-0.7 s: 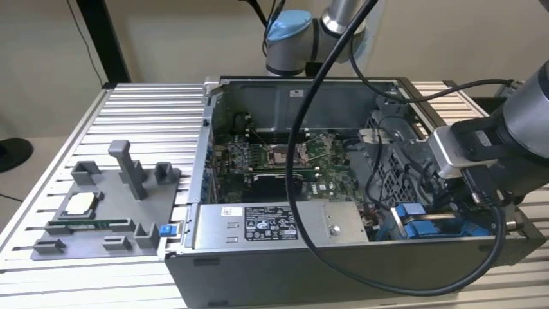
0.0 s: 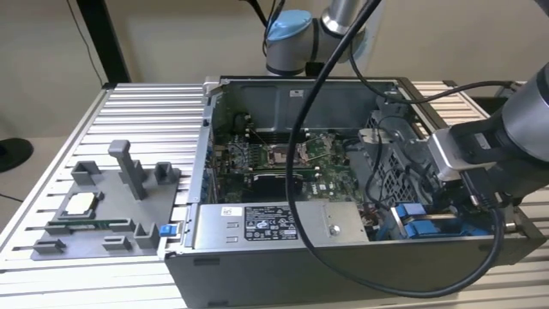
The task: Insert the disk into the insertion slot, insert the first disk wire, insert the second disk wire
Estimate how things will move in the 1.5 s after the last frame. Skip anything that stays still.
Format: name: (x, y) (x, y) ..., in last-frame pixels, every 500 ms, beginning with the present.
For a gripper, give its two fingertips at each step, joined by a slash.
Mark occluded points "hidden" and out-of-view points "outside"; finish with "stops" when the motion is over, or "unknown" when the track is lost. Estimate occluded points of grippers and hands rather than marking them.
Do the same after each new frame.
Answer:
gripper: (433, 170)/(460, 229) (441, 158)/(470, 218) (449, 146)/(480, 208) (455, 137)/(487, 200)

